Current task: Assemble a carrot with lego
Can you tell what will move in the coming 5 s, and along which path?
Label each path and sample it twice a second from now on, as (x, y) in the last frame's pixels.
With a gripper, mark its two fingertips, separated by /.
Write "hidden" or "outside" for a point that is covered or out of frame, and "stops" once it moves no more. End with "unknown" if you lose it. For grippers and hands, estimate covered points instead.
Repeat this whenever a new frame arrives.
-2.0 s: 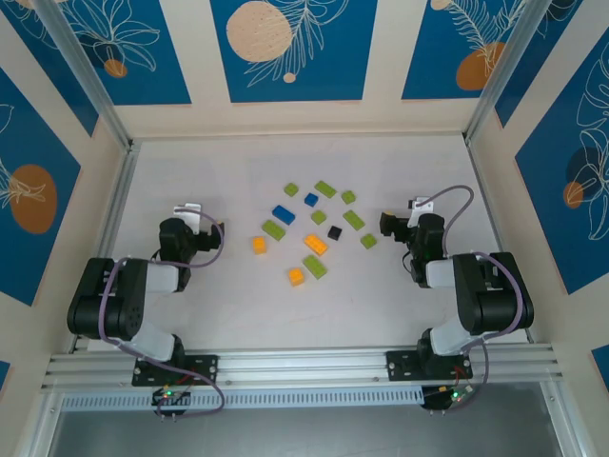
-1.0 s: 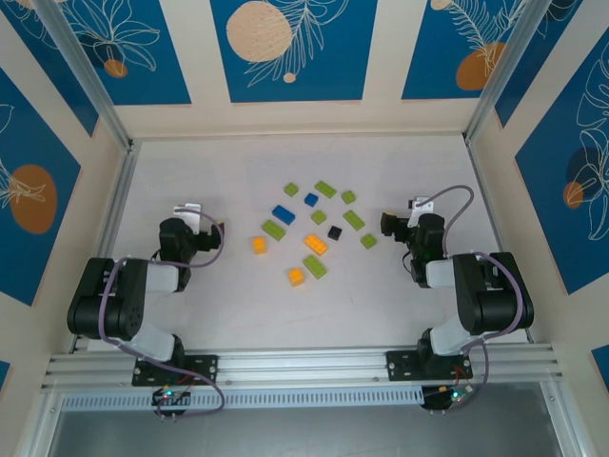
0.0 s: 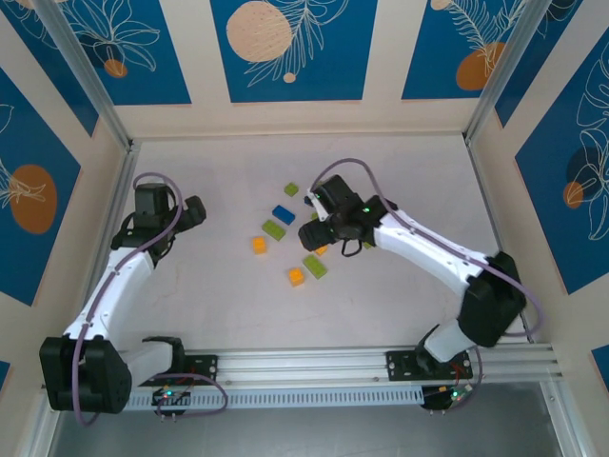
long green lego brick: (273, 229) (273, 229) (273, 229) (273, 229) (273, 229) (273, 229) (275, 231) (277, 232) (271, 234) (265, 239) (260, 242)
robot's left gripper: (162, 220)/(194, 207) (154, 238)/(185, 221) (154, 245)/(186, 229) stops
robot's right gripper: (308, 236)/(332, 224) (282, 233)/(298, 221) (273, 237)/(289, 224) (268, 235)/(283, 223) (268, 236)/(281, 225) (267, 236)/(280, 226) (270, 237)/(279, 229) (275, 235)/(283, 230) (263, 238)/(273, 235) (259, 244)/(269, 243) (255, 244)/(265, 243)

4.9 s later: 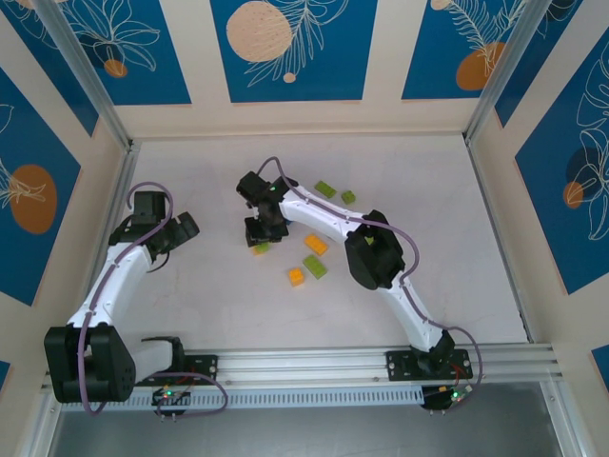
long green lego brick: (261, 242) (258, 243) (260, 235) hidden (302, 272) (301, 274) (299, 276) (297, 277) (295, 276) stops
robot's right gripper: (255, 244)/(265, 242) (251, 245)/(262, 244) (255, 241)/(265, 239) (293, 252)/(303, 249) (300, 276)/(310, 272) (297, 279)/(307, 274) (294, 279)/(304, 274) (294, 278)/(304, 274) (292, 277)/(302, 273) (291, 277)/(302, 274) (287, 284)/(296, 276)

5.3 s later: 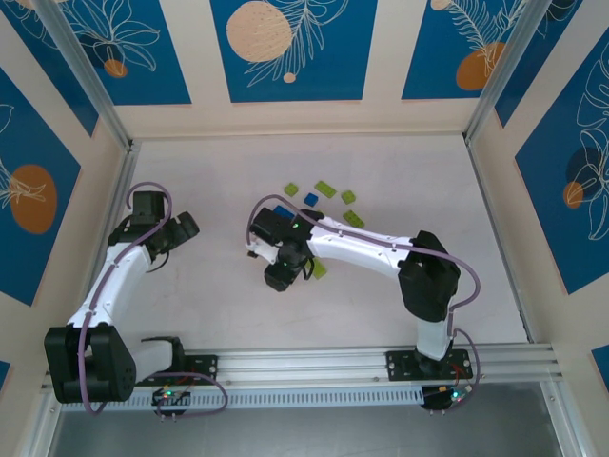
robot's right gripper: (278, 284)/(285, 273) (280, 295)/(286, 284) (281, 301)/(288, 288) (282, 299)/(294, 276) (307, 267)/(324, 251) (310, 270)/(325, 258) (311, 272)/(324, 262) (311, 271)/(322, 262) (309, 271)/(317, 263) (286, 286)/(292, 276) (283, 290)/(287, 279)

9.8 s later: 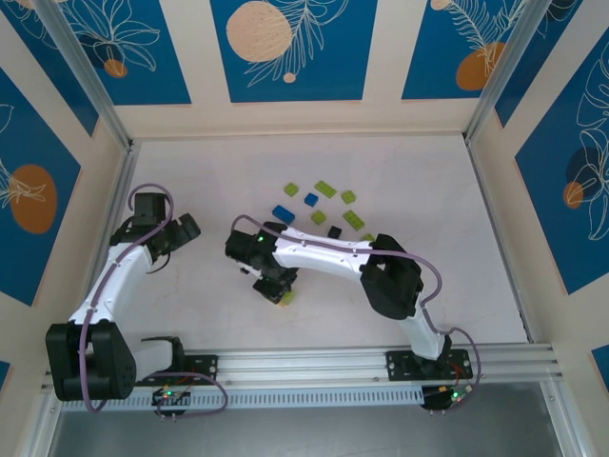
long green lego brick: (282, 293) (283, 292) (292, 280) stops
small orange lego brick: (283, 298) (284, 297) (294, 284) stops
long green lego brick: (283, 290) (284, 289) (293, 276) stops
robot's left gripper: (160, 248)/(189, 230) (160, 248)/(189, 230) (160, 248)/(189, 230) (160, 248)/(189, 230) (160, 248)/(189, 230) (165, 246)/(193, 228) (164, 233)/(192, 216) stops
robot's right gripper: (280, 298)/(286, 289) (281, 292)/(288, 284) (291, 280)/(298, 271) (296, 285)/(304, 274) (293, 292)/(307, 272) (300, 261)/(319, 241) (328, 237)/(346, 223) (328, 240)/(344, 226) (330, 238)/(342, 228) (330, 236)/(339, 228) (330, 238)/(338, 231)

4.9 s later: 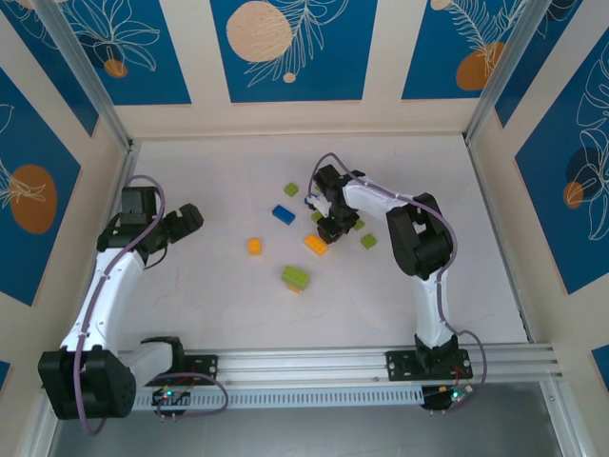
robot's right gripper: (330, 239)/(339, 231) (330, 239)/(337, 234) (306, 253)/(312, 246) (300, 275)/(305, 267) (298, 278)/(304, 270) (296, 279)/(301, 271) stops

